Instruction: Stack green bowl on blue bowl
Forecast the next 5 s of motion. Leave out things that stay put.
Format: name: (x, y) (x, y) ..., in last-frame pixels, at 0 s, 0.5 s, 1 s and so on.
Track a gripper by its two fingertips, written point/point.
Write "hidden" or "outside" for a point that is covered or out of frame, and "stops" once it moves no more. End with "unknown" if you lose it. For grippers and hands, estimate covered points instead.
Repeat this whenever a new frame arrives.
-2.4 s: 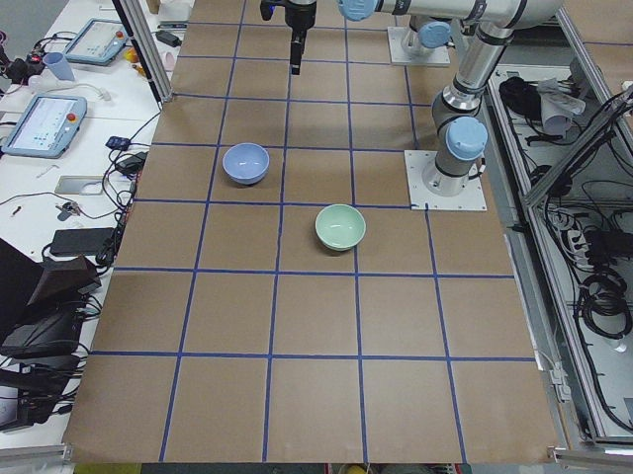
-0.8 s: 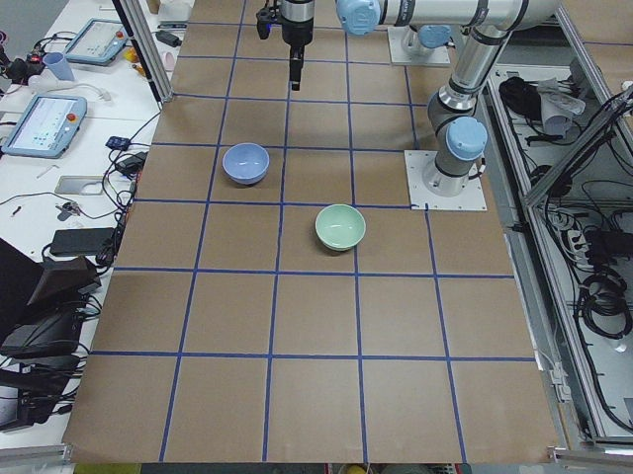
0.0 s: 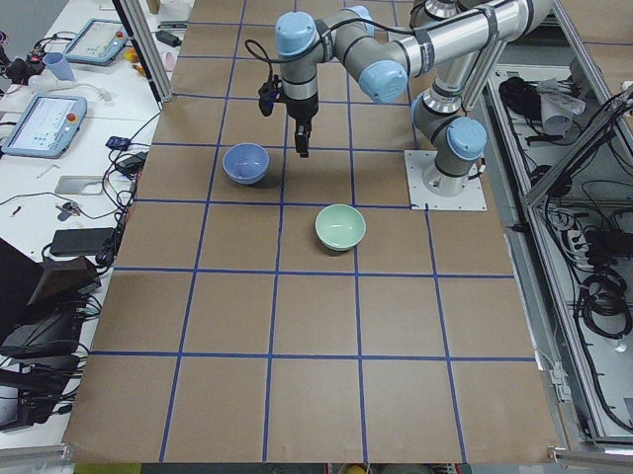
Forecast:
green bowl: (340, 227) (340, 227) (340, 227) (340, 227) (340, 227) (340, 227) (340, 227) (340, 227) (344, 227) (337, 223) (330, 218)
robot's left gripper: (305, 157)/(308, 133) (316, 203)/(319, 176) (328, 240)/(330, 212) (335, 258)/(336, 230) (337, 261)/(338, 233) (341, 263)/(341, 235) (345, 265)/(345, 237) (346, 264)/(346, 238) (345, 255)/(345, 249) (344, 255)/(344, 252) (333, 250)/(333, 248)

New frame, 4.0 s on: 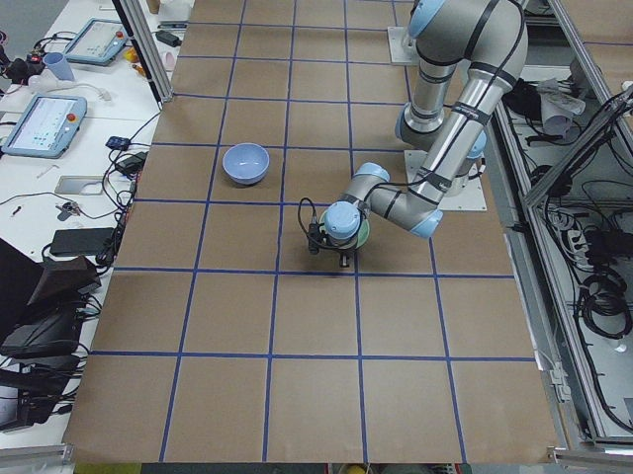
green bowl: (344, 227) (337, 222) (330, 218) (314, 199) (289, 167) (265, 156) (245, 150) (239, 150) (237, 151) (239, 154) (242, 158)
robot's left gripper: (345, 255)/(345, 249) (344, 255)/(344, 252) (333, 250)/(333, 248) (319, 229)/(319, 227) (293, 192)/(293, 190) (272, 181)/(272, 179) (251, 173)/(251, 172) (239, 170)/(239, 168) (239, 171)/(239, 170) (242, 173)/(242, 171) (244, 172)/(244, 170)

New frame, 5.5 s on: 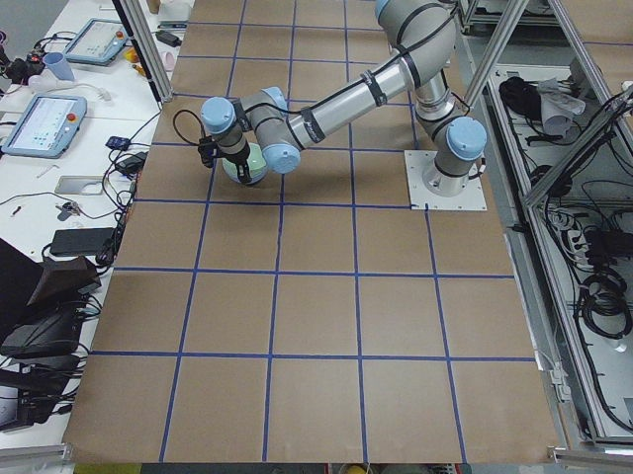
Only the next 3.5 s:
robot's left gripper: (249, 180)/(246, 161) (250, 169)/(248, 147) (253, 128)/(254, 107) (271, 96)/(274, 76) (280, 80)/(284, 61) (285, 75)/(290, 56) stops

